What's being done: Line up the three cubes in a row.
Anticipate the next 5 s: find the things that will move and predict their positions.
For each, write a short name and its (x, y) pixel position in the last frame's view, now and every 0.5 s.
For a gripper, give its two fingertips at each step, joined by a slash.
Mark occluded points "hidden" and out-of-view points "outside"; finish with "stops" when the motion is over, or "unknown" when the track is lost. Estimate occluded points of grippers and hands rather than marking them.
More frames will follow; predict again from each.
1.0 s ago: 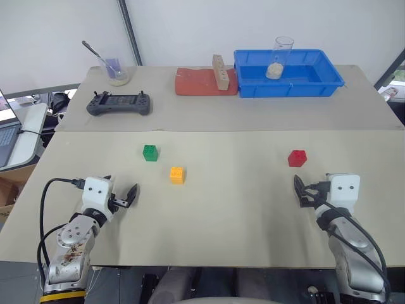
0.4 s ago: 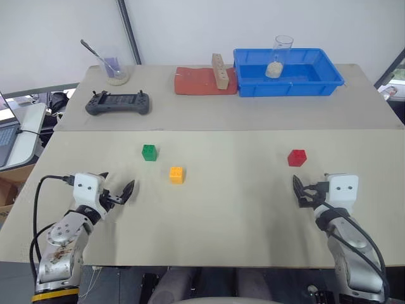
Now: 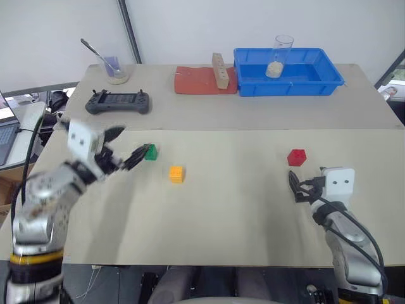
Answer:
red cube: (297, 158) (288, 154) (287, 155) (258, 171) (252, 186) (266, 188) (267, 188) (273, 190) stops
green cube: (150, 153) hidden hidden hidden (141, 153) (144, 153) (142, 153) (148, 151) (150, 150) (147, 149) (166, 149)
orange cube: (177, 175) (169, 176) (170, 176) (168, 177) (170, 176) (172, 176) (170, 175) (176, 174) stops
left gripper: (125, 127)/(151, 144) (212, 134)/(220, 168) (211, 132)/(219, 165) (208, 152)/(209, 188) (204, 170)/(202, 207) (199, 178)/(198, 216) (188, 168)/(193, 203) (129, 154)/(153, 166) (125, 151)/(148, 154) (139, 152)/(154, 152) (157, 149)/(170, 154)
right gripper: (290, 170)/(321, 167) (280, 160)/(310, 156) (275, 151)/(295, 149) (248, 177)/(261, 166) (243, 197)/(248, 181) (259, 202)/(257, 183) (274, 197)/(271, 171) (231, 173)/(234, 140) (215, 162)/(222, 129) (211, 156)/(220, 123) (226, 161)/(236, 130)

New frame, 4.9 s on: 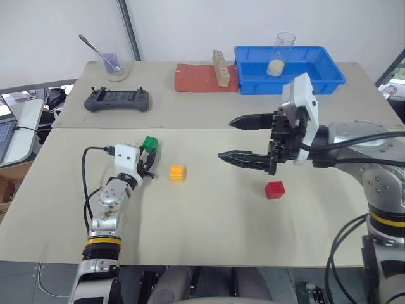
green cube: (151, 144) (225, 165) (242, 186) (247, 193) stops
orange cube: (177, 174) (171, 176) (173, 175) (173, 175) (173, 175) (173, 175) (173, 175) (172, 175) (171, 175) (188, 185) (213, 191)
left gripper: (142, 146)/(156, 149) (218, 159)/(223, 174) (237, 179)/(241, 193) (242, 185)/(246, 200) (243, 181)/(246, 205) (237, 178)/(241, 205) (213, 172)/(216, 199) (190, 166)/(192, 193) (173, 166)/(176, 186) (189, 178)/(193, 193) (213, 184)/(217, 199)
right gripper: (218, 155)/(228, 124) (259, 182)/(268, 151) (269, 191)/(278, 160) (273, 198)/(282, 167) (273, 196)/(282, 165) (268, 194)/(276, 162) (250, 186)/(258, 152) (233, 179)/(239, 142) (222, 173)/(229, 135) (229, 175)/(238, 140) (239, 180)/(249, 147)

